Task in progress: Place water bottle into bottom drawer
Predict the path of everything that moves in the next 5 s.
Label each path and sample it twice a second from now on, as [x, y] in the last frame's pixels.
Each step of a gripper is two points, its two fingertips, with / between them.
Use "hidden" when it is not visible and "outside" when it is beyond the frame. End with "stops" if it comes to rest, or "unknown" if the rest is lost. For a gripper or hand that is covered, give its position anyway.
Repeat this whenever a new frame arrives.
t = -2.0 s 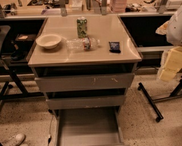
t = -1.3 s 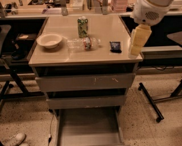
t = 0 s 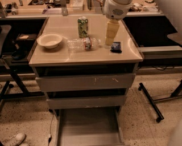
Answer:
robot gripper: [107, 47]/[108, 39] [100, 47]/[101, 38] [95, 47]/[95, 38] [93, 49]/[93, 40] [91, 51]/[91, 42] [90, 53]/[90, 44] [89, 54]/[89, 45] [88, 54]/[89, 46] [88, 53]/[89, 46] [88, 52]/[89, 46] [93, 50]/[94, 43]

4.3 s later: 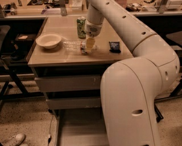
clear plastic water bottle: [80, 46] [81, 43] [87, 39] [91, 55] [92, 62] [94, 70] [95, 87] [94, 90] [94, 100] [94, 106] [94, 107]
robot gripper: [88, 53]/[89, 46] [90, 50]/[91, 44] [97, 48]/[98, 41] [102, 64]/[102, 56] [103, 71]/[103, 64] [104, 80]/[104, 73] [104, 96]/[104, 90] [103, 99]/[104, 93] [101, 109]/[102, 103] [100, 115]/[101, 109] [100, 115]/[101, 110]

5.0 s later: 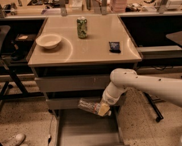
clear plastic water bottle: [94, 107] [94, 115] [96, 121] [95, 123] [93, 126] [91, 129] [90, 130] [89, 130] [88, 131] stops
robot gripper: [100, 115]/[101, 110] [100, 123]/[101, 118] [100, 130]/[102, 125] [99, 131]/[101, 127] [97, 134]/[99, 130] [94, 137]/[97, 133] [93, 138]/[96, 134] [91, 138]/[94, 134] [90, 138]/[93, 135] stops

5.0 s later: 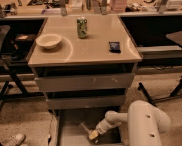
clear plastic water bottle: [88, 132] [89, 133] [89, 133] [90, 133] [90, 133] [90, 134] [88, 137] stops
robot gripper: [90, 139]/[93, 136] [90, 139]/[93, 136] [90, 140]/[93, 136] [90, 140]/[93, 137] [91, 139]/[94, 136] [89, 141]/[93, 135] [87, 142]/[92, 134] [88, 140]/[92, 132] [90, 133]/[94, 126] [90, 128]/[94, 121] [90, 126]/[94, 119]

